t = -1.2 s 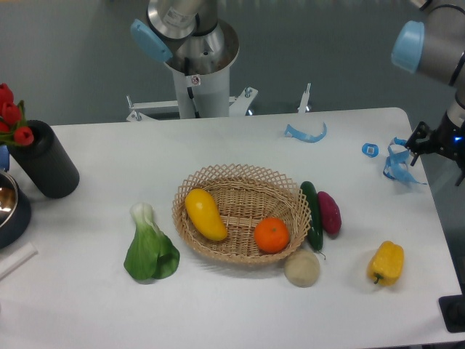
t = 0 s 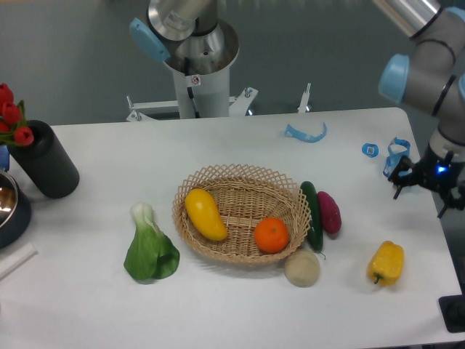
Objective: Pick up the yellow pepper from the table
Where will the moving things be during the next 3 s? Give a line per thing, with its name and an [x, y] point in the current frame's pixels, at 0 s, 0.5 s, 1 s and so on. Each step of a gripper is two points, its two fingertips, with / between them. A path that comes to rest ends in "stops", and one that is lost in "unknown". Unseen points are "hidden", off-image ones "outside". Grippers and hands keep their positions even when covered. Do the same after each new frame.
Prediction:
yellow bell pepper: [386, 263] [386, 263] [386, 263] [388, 261] [393, 256] [401, 246] [423, 220]
gripper: [440, 209]/[399, 192] [423, 242]/[382, 225] [417, 254]/[378, 236] [409, 262]/[371, 244] [397, 259]/[381, 252] [407, 242]/[398, 239] [427, 212]/[419, 209]

